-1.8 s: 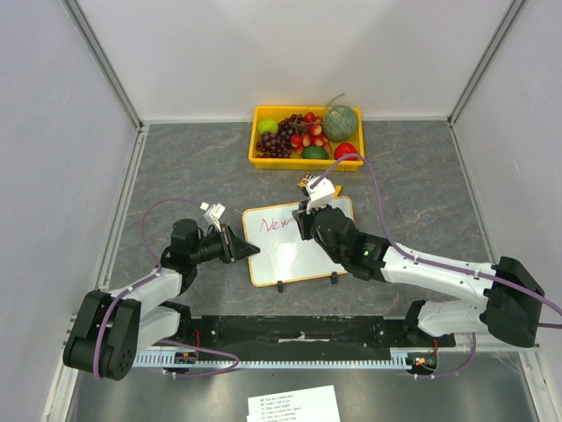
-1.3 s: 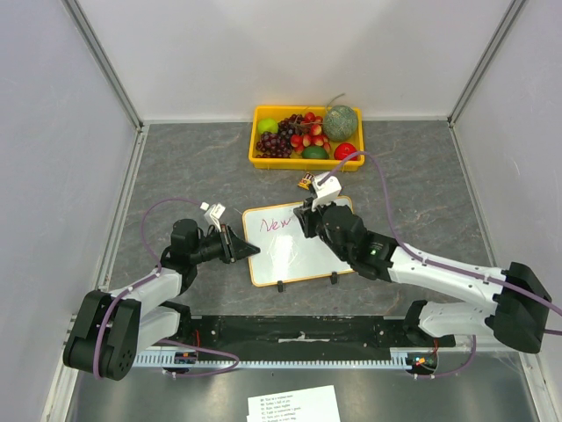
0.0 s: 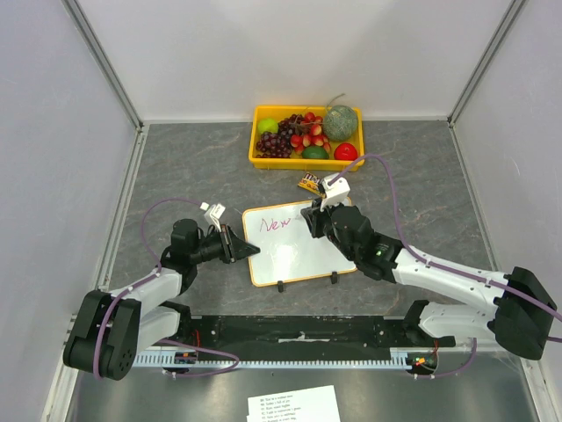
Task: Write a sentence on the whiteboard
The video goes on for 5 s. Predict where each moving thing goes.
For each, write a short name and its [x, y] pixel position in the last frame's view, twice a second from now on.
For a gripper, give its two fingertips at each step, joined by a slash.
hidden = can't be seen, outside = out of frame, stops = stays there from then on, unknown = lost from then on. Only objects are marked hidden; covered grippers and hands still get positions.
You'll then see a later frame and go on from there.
pink whiteboard marker: [309, 213] [309, 218] [308, 221] [311, 214] [318, 203] [315, 205] [311, 207] [312, 207] [313, 208] [313, 211] [313, 214]

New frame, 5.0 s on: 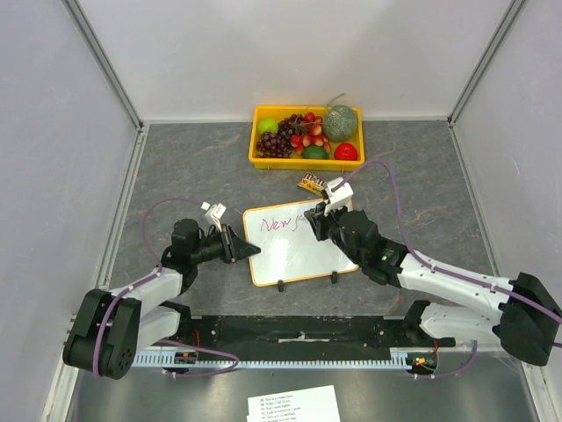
pink whiteboard marker: [313, 214] [315, 214] [314, 212] [316, 208] [319, 210] [322, 213] [324, 210] [324, 207] [323, 208] [322, 214] [322, 217]
robot's right gripper: [309, 211]/[310, 210] [311, 212]/[312, 212] [311, 207]/[312, 206] [312, 205]/[313, 204] [315, 205]/[316, 205] [319, 210]/[320, 210] [323, 209]/[324, 209] [320, 204]/[321, 203] [319, 204]/[320, 203] [320, 210]/[321, 210] [316, 219]/[317, 219]

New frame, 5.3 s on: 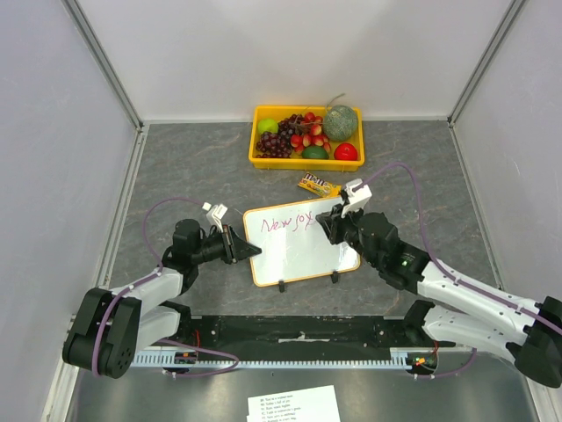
pink whiteboard marker: [324, 216] [328, 206] [328, 205] [328, 205] [329, 204] [328, 206] [328, 208] [329, 212] [332, 207] [340, 206] [346, 205]
robot's right gripper: [320, 214]/[321, 214] [327, 203]/[328, 203] [324, 202]/[325, 201] [324, 202]/[325, 201] [326, 201]/[327, 201] [326, 202]/[327, 201] [324, 206]/[325, 205] [326, 210]/[327, 209] [327, 207]/[328, 206] [336, 204]/[337, 204] [343, 203]/[344, 203]

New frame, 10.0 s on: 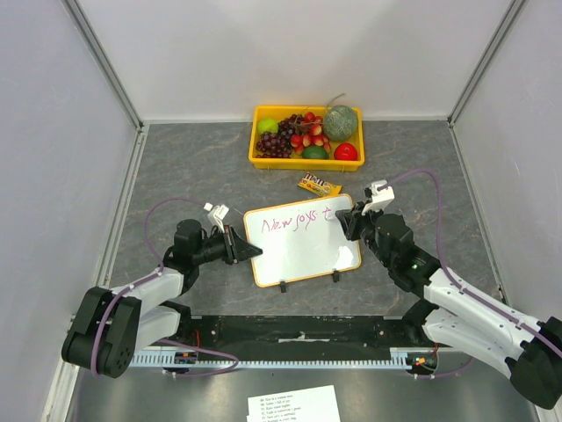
robot's right gripper: [340, 211]/[341, 211] [344, 206]/[345, 206] [345, 204]/[346, 204] [345, 206]/[346, 206] [346, 208]/[347, 208] [347, 203]/[348, 203] [344, 202]/[345, 202] [343, 203]/[344, 202] [338, 202]/[339, 201] [327, 215]/[327, 214] [326, 215]/[326, 215]

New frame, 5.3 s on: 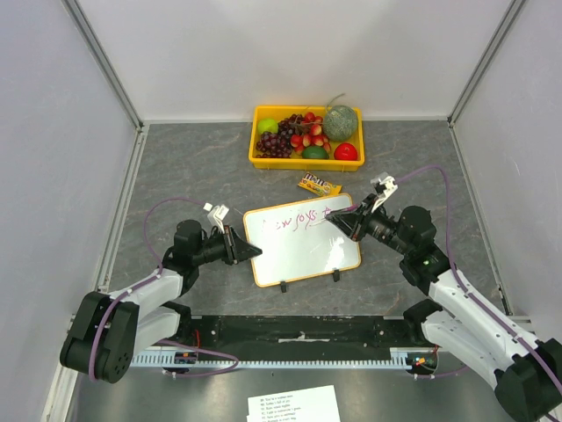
pink whiteboard marker: [334, 215] [331, 223] [320, 229] [318, 230] [318, 229] [319, 228] [317, 229] [307, 236] [291, 245] [286, 245] [284, 245]
robot's right gripper: [329, 214]/[329, 214] [321, 227]/[322, 226] [313, 230]/[313, 229] [309, 232]/[309, 231] [312, 228]/[312, 227] [312, 227]/[313, 227] [312, 227]/[312, 226] [300, 237]/[301, 236] [285, 242]/[286, 242] [278, 244]/[279, 243] [279, 243]/[280, 242]

